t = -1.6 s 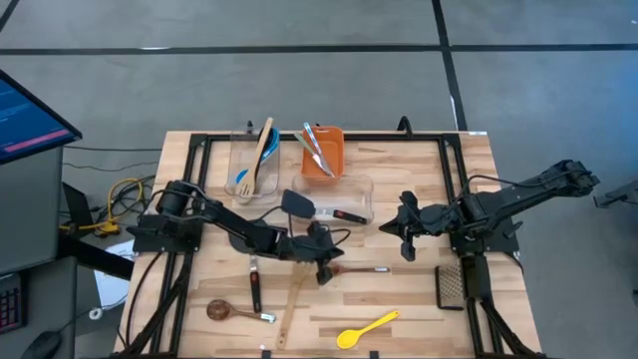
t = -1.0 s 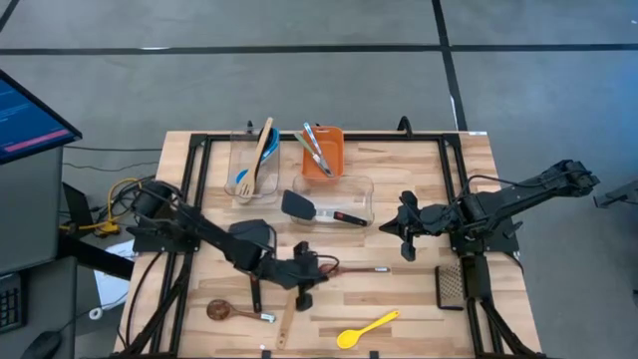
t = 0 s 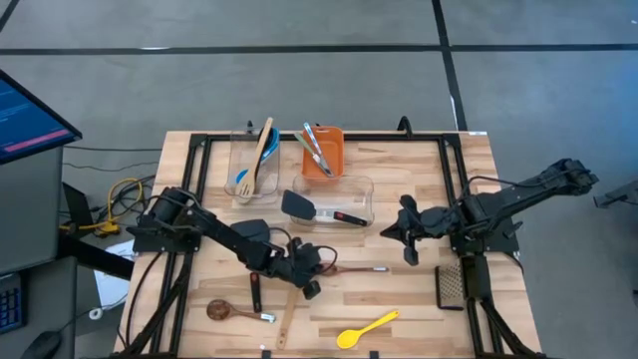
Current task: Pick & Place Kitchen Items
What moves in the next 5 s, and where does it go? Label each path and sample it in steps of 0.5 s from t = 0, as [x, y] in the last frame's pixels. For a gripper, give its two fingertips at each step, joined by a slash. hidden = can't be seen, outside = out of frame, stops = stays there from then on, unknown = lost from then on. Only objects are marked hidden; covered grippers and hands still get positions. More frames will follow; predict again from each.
reddish-brown wooden spoon: [350, 269] [349, 269] [348, 269] [348, 269] [348, 269] [348, 269] [347, 269] [344, 278] [348, 242] [352, 222] [350, 195]
robot's left gripper: [322, 268]/[322, 268] [320, 268]/[320, 268] [320, 268]/[320, 268] [320, 268]/[320, 268] [320, 268]/[320, 268] [320, 268]/[320, 269] [326, 266]/[326, 266] [309, 238]/[309, 238] [299, 227]/[299, 227] [293, 218]/[293, 218] [300, 198]/[300, 198]
robot's right gripper: [380, 234]/[380, 234] [380, 242]/[380, 242] [366, 259]/[364, 249] [366, 273]/[363, 257] [363, 272]/[362, 264] [365, 269]/[365, 266] [365, 269]/[365, 267] [364, 276]/[363, 274] [370, 245]/[370, 243] [373, 232]/[373, 230] [364, 199]/[365, 197]

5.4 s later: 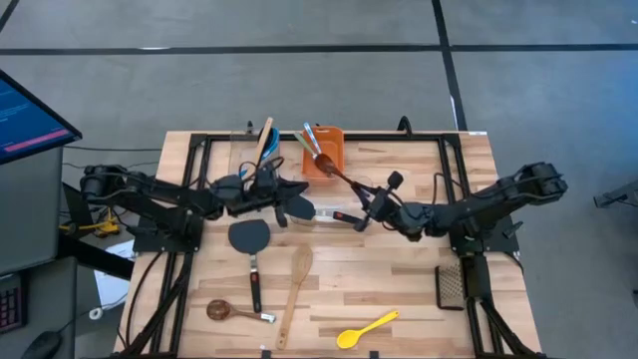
reddish-brown wooden spoon: [342, 177] [338, 172] [324, 173] [321, 175] [321, 176] [320, 174] [303, 167] [262, 151] [258, 159] [255, 164] [255, 165]
robot's left gripper: [309, 185]/[309, 186] [307, 176]/[309, 180] [307, 171]/[311, 183] [320, 163]/[326, 175] [322, 166]/[323, 169] [323, 169]/[323, 169] [309, 159]/[309, 159] [273, 144]/[273, 144] [255, 144]/[256, 144] [261, 158]/[261, 158] [266, 156]/[266, 156]
robot's right gripper: [352, 185]/[353, 184] [347, 180]/[348, 178] [338, 181]/[339, 180] [335, 184]/[336, 182] [335, 184]/[336, 182] [334, 188]/[339, 182] [356, 187]/[368, 175] [367, 188]/[367, 186] [364, 192]/[365, 192] stops

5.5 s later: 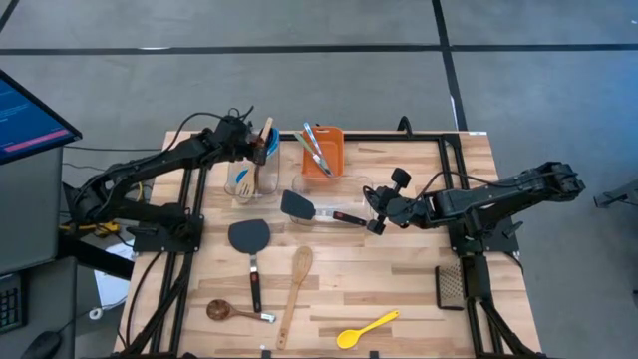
robot's left gripper: [253, 146]/[259, 147] [251, 143]/[261, 148] [259, 133]/[267, 137] [263, 138]/[267, 142] [279, 172]/[280, 178] [282, 192]/[281, 199] [282, 192]/[282, 199] [280, 217]/[278, 224] [278, 224]/[276, 232] [284, 227]/[282, 235] [292, 245]/[289, 252]

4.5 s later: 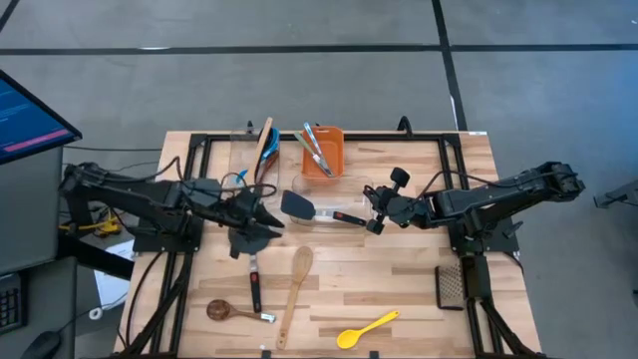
robot's left gripper: [284, 227]/[282, 235] [292, 245]/[289, 252] [281, 243]/[278, 250] [281, 265]/[281, 267] [281, 272]/[281, 272] [257, 258]/[257, 258] [236, 257]/[236, 257] [234, 237]/[234, 237] [234, 226]/[234, 226] [234, 224]/[234, 225] [228, 227]/[234, 232]

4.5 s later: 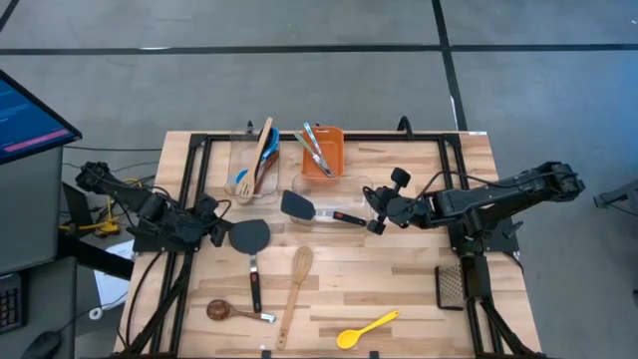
wide round black spatula: [252, 257] [252, 258] [252, 258] [253, 259] [253, 259] [254, 259] [258, 257] [260, 232] [261, 207] [278, 206] [295, 201]
robot's left gripper: [234, 224]/[234, 225] [228, 227]/[234, 232] [230, 227]/[238, 234] [246, 236]/[252, 243] [248, 237]/[253, 243] [250, 238]/[253, 242] [257, 240]/[257, 240] [261, 225]/[261, 225] [257, 196]/[257, 196] [264, 199]/[264, 199] [290, 185]/[290, 185]

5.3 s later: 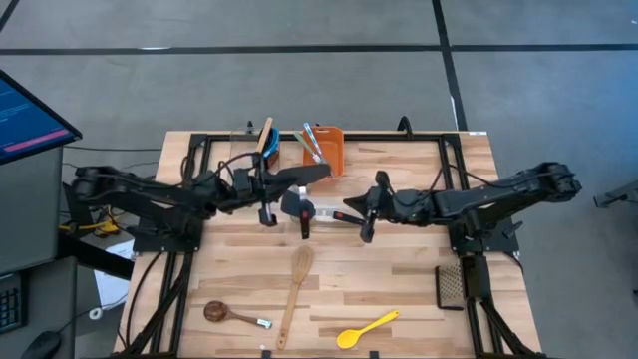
robot's left gripper: [297, 178]/[297, 178] [300, 173]/[300, 173] [300, 173]/[300, 173] [300, 173]/[300, 173] [300, 174]/[300, 174] [300, 174]/[300, 174] [301, 176]/[301, 176] [313, 176]/[313, 176] [313, 178]/[313, 178] [312, 175]/[313, 178] [294, 169]/[297, 180]
robot's right gripper: [344, 200]/[344, 200] [322, 207]/[324, 199] [298, 216]/[306, 198] [294, 215]/[299, 200] [294, 209]/[296, 203] [293, 218]/[296, 202] [292, 223]/[293, 206] [293, 221]/[293, 212] [294, 220]/[294, 215] stops

